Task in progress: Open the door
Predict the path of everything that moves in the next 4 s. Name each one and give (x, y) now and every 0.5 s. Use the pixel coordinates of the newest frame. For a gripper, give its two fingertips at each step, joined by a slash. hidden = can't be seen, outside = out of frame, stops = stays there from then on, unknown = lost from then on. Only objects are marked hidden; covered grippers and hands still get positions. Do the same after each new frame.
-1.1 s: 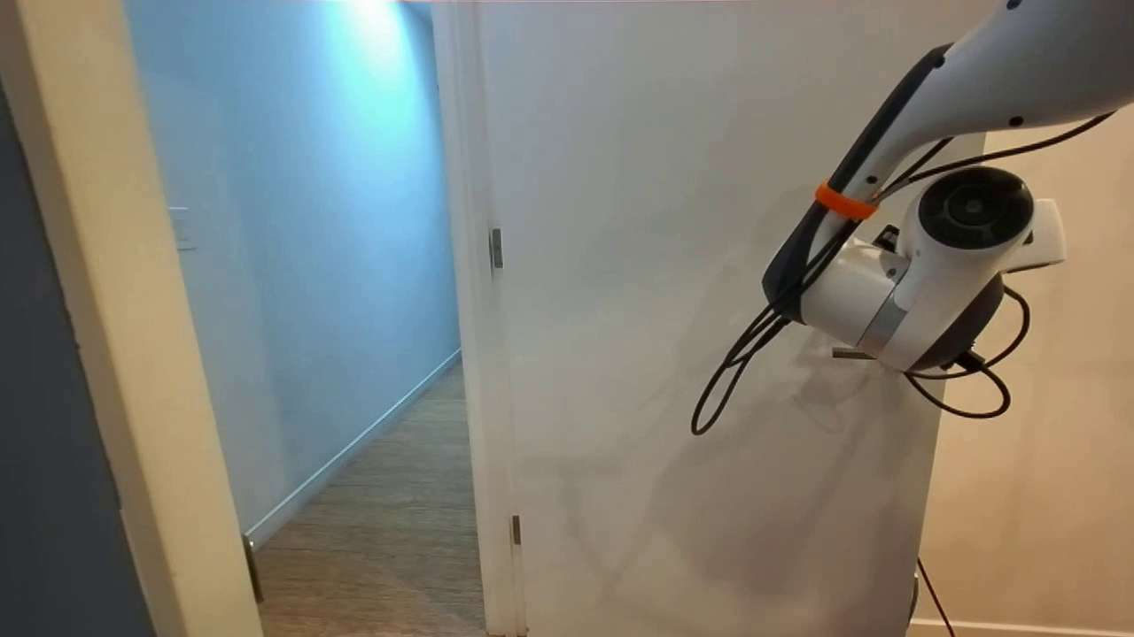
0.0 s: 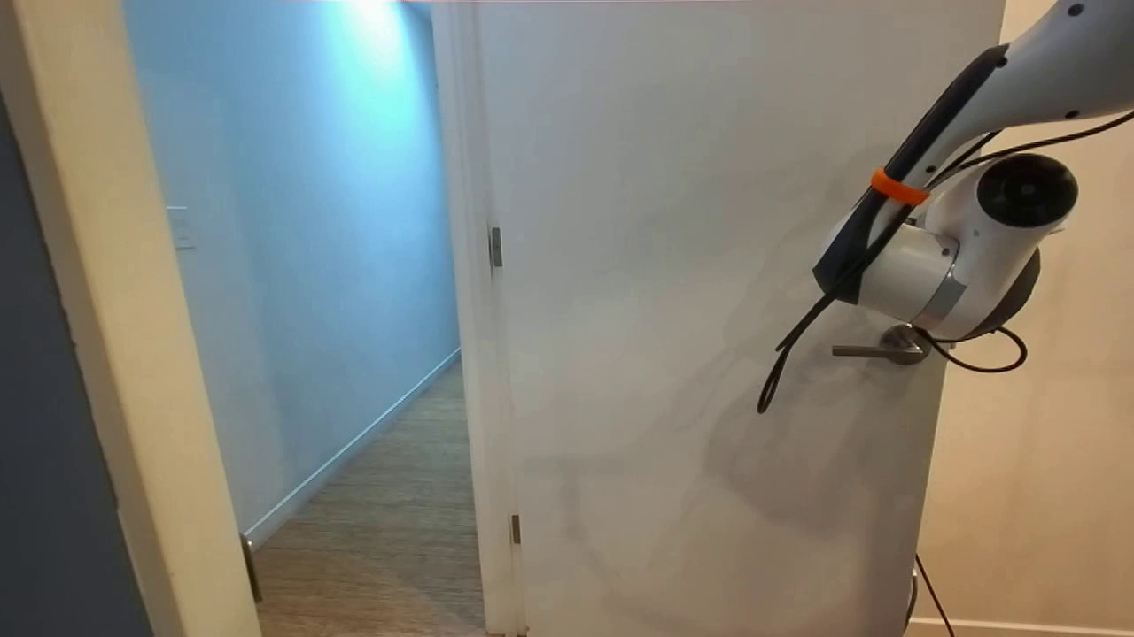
white door with metal lever handle: (730, 308) (726, 308) (719, 308) (716, 308) (710, 308) stops
gripper: (948, 259)/(892, 232) (956, 249)/(900, 226) (963, 245)/(910, 222) (966, 256)/(916, 229) (957, 260)/(912, 231) (941, 282)/(898, 254) (931, 331)/(883, 299) (947, 372)/(891, 335) (946, 372)/(890, 335)

